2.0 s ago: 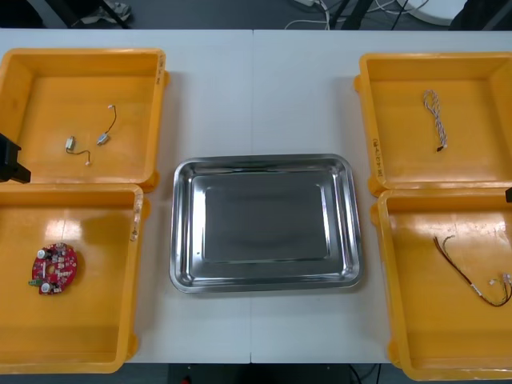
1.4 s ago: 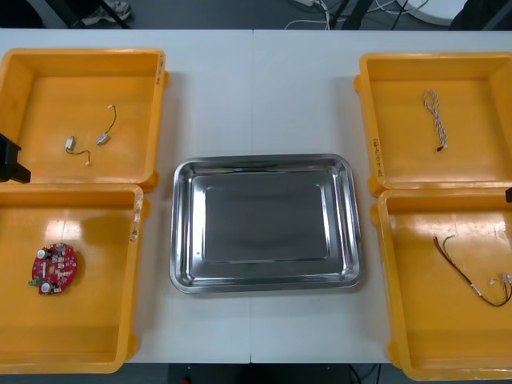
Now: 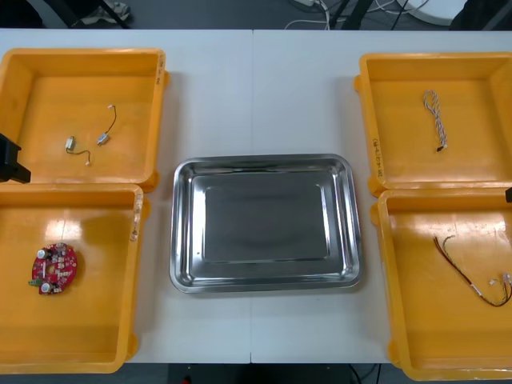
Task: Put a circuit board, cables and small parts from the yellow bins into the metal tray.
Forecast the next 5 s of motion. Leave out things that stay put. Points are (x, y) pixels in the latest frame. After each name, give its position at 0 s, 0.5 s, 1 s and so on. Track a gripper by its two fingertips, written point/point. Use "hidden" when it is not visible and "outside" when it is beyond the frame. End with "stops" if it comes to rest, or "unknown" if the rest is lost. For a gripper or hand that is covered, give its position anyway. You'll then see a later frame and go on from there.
robot's left gripper: (29, 180)/outside (29, 180)/outside (29, 180)/outside (29, 180)/outside (27, 196)/outside (15, 195)/outside (16, 198)/outside (24, 213)/(2, 199) (36, 237)/(19, 218) (26, 264)/(17, 238) (24, 274)/(18, 247)
robot's right gripper: (507, 199)/outside (507, 199)/outside (507, 199)/outside (507, 199)/outside (507, 200)/outside (505, 207)/outside (498, 238)/outside (486, 254)/outside (491, 270)/outside (464, 288)/(491, 283) (465, 293)/(486, 279)

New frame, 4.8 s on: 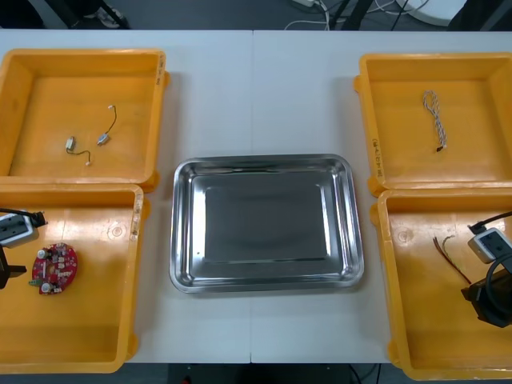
red round circuit board: (54, 269) (54, 269) (54, 269) (54, 269) (54, 269) (54, 269) (55, 269) (56, 266) (56, 256) (46, 237) (44, 224)
red, black and yellow cable: (475, 278) (475, 278) (475, 278) (475, 278) (474, 278) (472, 277) (474, 271) (490, 250) (507, 220) (495, 195) (468, 185)
robot's left gripper: (25, 270)/(17, 244) (21, 284)/(17, 256) (19, 292)/(15, 264) (29, 298)/(26, 270) (35, 292)/(32, 266) (40, 293)/(37, 267) (41, 288)/(40, 279) (44, 286)/(44, 283) (42, 274)/(42, 271) (21, 253)/(21, 249) (23, 241)/(22, 237)
robot's right gripper: (463, 293)/(486, 281) (463, 299)/(483, 285) (462, 300)/(481, 285) (463, 300)/(483, 286) (471, 293)/(471, 293) (469, 289)/(470, 289) (476, 288)/(476, 288) (507, 274)/(507, 274) outside outside (481, 212)/(482, 211)

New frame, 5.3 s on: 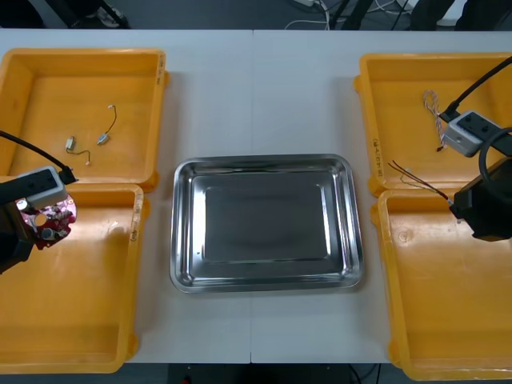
red round circuit board: (50, 221) (82, 217) (126, 217) (165, 221) (193, 228) (209, 234) (221, 240) (224, 243) (225, 244) stops
red, black and yellow cable: (439, 193) (409, 190) (404, 193) stops
robot's left gripper: (35, 240)/(33, 237) (69, 236)/(67, 233) (119, 239)/(117, 236) (162, 248)/(159, 246) (191, 245)/(187, 243) (213, 252)/(210, 249) (222, 256)/(219, 254) (223, 259)/(220, 257) (226, 259)/(224, 257) (231, 265)/(220, 256) (236, 268)/(216, 252)
robot's right gripper: (452, 211)/(452, 211) (421, 205)/(422, 205) (417, 208)/(418, 207) stops

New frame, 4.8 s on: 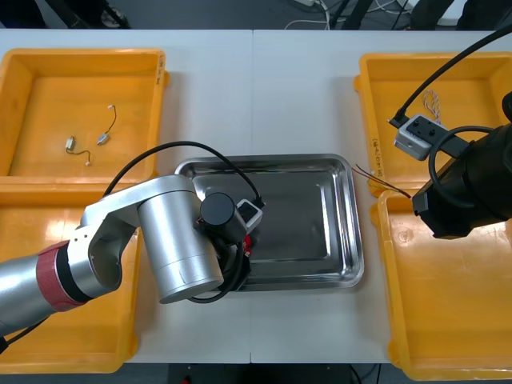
red, black and yellow cable: (402, 194) (402, 194) (370, 206) (330, 214) (303, 226) (294, 234) (304, 249) (303, 247) (302, 250) stops
robot's left gripper: (236, 269)/(216, 252) (232, 258)/(210, 243) (210, 215)/(185, 203) (156, 176)/(130, 169) (104, 153)/(78, 146) (75, 140)/(54, 127) (63, 134)/(41, 124) (59, 139)/(38, 128) (73, 142)/(52, 132) (77, 149)/(57, 139) (80, 152)/(60, 142)
robot's right gripper: (416, 208)/(417, 208) (416, 209)/(416, 208) (387, 222)/(387, 221) (339, 226)/(339, 225) (315, 235)/(315, 235) (310, 239)/(310, 239) (320, 251)/(320, 250) (323, 250)/(323, 250) (321, 254)/(321, 253) (315, 264)/(317, 239) (327, 258)/(330, 231)

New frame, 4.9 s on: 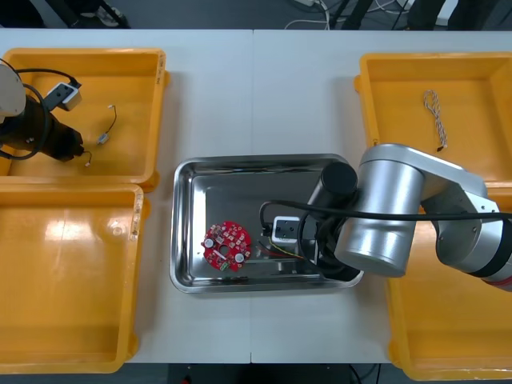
small silver part with wire: (77, 149) (74, 144) (78, 146) (74, 138) (84, 129) (137, 150) (187, 174) (212, 191) (218, 198) stops
robot's left gripper: (80, 152)/(60, 142) (73, 146)/(69, 144) (75, 148)/(71, 146) (73, 133)/(68, 131) (78, 119)/(74, 115) (131, 137)/(126, 133) (185, 168)/(180, 164) (208, 185)/(203, 182) (213, 194)/(208, 191) (221, 199)/(202, 189) (221, 199)/(201, 189)
robot's right gripper: (325, 263)/(327, 236) (349, 228)/(356, 201) (389, 156)/(408, 136) (435, 130)/(461, 119) (439, 115)/(466, 109) (434, 110)/(459, 108) (427, 115)/(451, 114) (424, 120)/(447, 120) (426, 124)/(448, 124) (425, 129)/(447, 130) (423, 125)/(444, 126)

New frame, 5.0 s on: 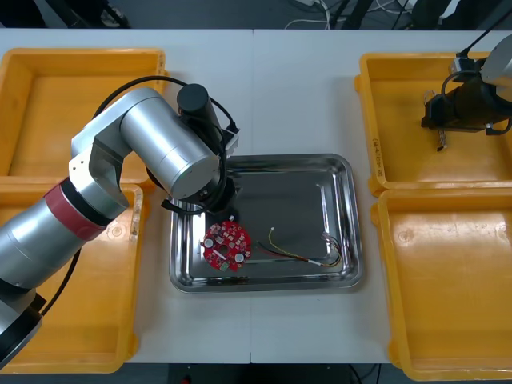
small silver part with wire: hidden hidden hidden (107, 129) (107, 129) (107, 129) (107, 129) (108, 128) (109, 128) (109, 127) (113, 117)
white twisted cable: (435, 119) (435, 119) (434, 118) (437, 115) (429, 113) (369, 127) (321, 152) (308, 166) (303, 178) (299, 190) (298, 192)
robot's left gripper: (221, 199)/(201, 189) (200, 184)/(179, 176) (166, 156)/(147, 143) (133, 142)/(117, 128) (115, 138)/(99, 124) (107, 142)/(95, 127) (104, 148)/(90, 134) (107, 146)/(93, 133) (109, 143)/(98, 133) (109, 141)/(106, 138) (108, 135)/(105, 131)
robot's right gripper: (423, 125)/(444, 126) (433, 127)/(434, 127) (434, 123)/(434, 123) (443, 114)/(443, 114) (435, 115)/(435, 115) (371, 125)/(371, 125) (322, 146)/(322, 145) (307, 171)/(307, 170) (303, 177)/(303, 177) (302, 187)/(303, 177) (305, 196)/(307, 173)

